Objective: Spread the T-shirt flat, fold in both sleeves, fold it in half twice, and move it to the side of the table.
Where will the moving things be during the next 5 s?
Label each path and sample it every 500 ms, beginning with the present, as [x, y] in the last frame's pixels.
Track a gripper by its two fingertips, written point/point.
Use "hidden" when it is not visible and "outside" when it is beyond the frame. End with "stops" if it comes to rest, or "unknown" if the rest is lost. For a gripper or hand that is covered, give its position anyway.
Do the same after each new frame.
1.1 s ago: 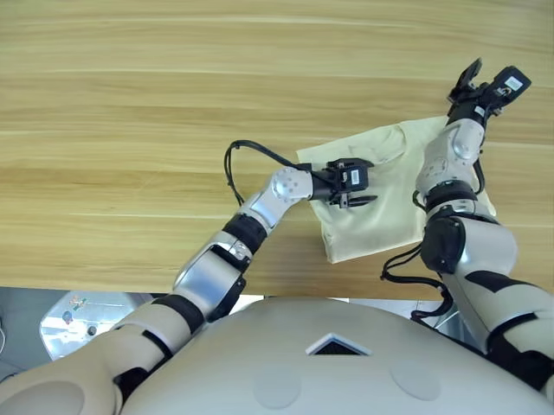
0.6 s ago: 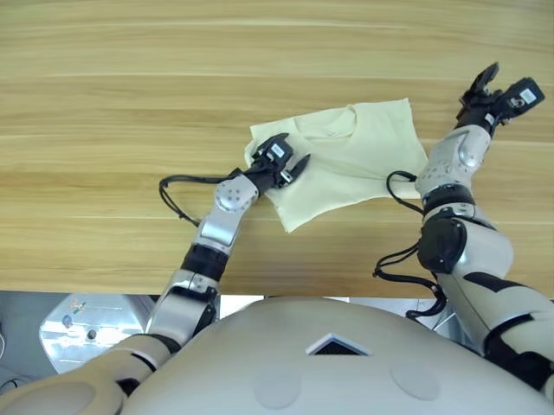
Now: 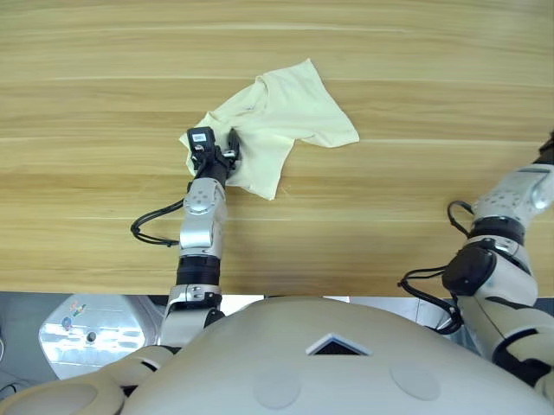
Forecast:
pale yellow T-shirt: [270, 129] [348, 175] [330, 179] [321, 178] [304, 168] [294, 162] [294, 162] [299, 164] [310, 169] stops
left gripper: [206, 131]/[233, 128] [306, 196]/[335, 214] [266, 163]/[294, 183] [236, 126]/[268, 149] [200, 97]/[232, 107] [176, 79]/[208, 80] [175, 78]/[205, 76] [173, 74]/[203, 73] [171, 85]/[202, 93] [201, 185]/[209, 211] [253, 205]/[247, 229]
right gripper: outside [430, 104]/[463, 103] [424, 155]/[451, 143] [427, 221]/[448, 200] [388, 115]/[409, 92] [354, 81]/[376, 58] [324, 156]/[342, 134] [312, 204]/[321, 180] [344, 205]/[355, 182] [409, 200]/[428, 178] [369, 244]/[376, 221]

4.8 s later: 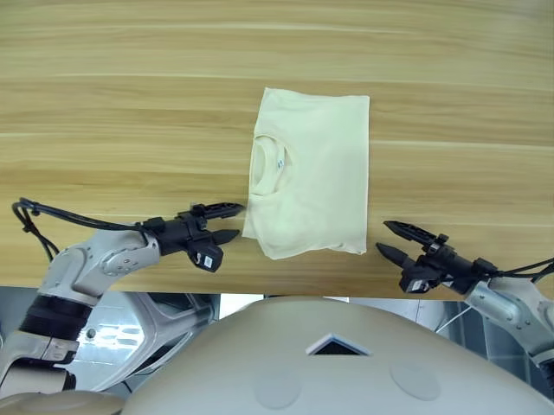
pale yellow T-shirt: [310, 172] [310, 172] [309, 174] [310, 173] [311, 169] [306, 171] [301, 145] [312, 124] [347, 112] [405, 104] [518, 144]
left gripper: [245, 207]/[241, 232] [265, 201]/[255, 225] [266, 220]/[259, 231] [267, 226]/[263, 231] [266, 216]/[263, 223] [252, 186]/[255, 195] [246, 131]/[253, 138] [225, 91]/[237, 95] [183, 76]/[197, 72] [144, 63]/[159, 54] [111, 89]/[124, 77]
right gripper: [376, 244]/[383, 222] [360, 244]/[365, 220] [355, 247]/[356, 224] [353, 240]/[351, 237] [362, 227]/[360, 223] [370, 188]/[370, 178] [352, 122]/[363, 107] [350, 83]/[369, 66] [374, 81]/[394, 72] [427, 84]/[448, 82] [533, 144]/[552, 147]

